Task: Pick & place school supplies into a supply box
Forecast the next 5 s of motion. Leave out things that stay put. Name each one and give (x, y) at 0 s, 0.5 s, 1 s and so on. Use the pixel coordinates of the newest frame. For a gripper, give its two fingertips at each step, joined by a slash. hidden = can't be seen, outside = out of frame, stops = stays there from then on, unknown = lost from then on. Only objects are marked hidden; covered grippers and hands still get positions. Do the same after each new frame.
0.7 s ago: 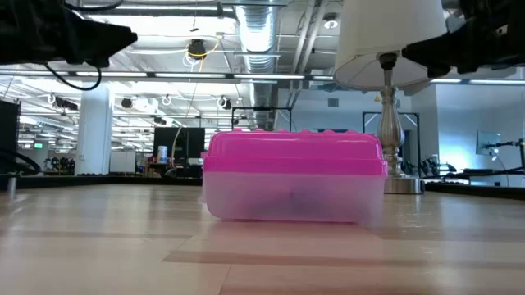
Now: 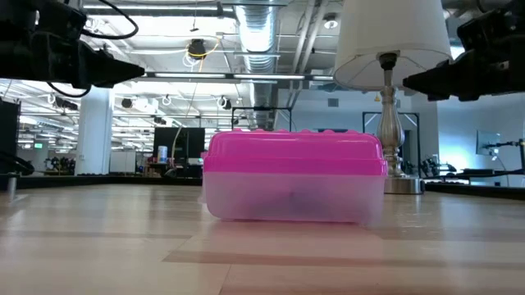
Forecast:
robot's right gripper: (406, 82)/(403, 84) (423, 74)/(417, 75) (427, 67)/(421, 67) stops

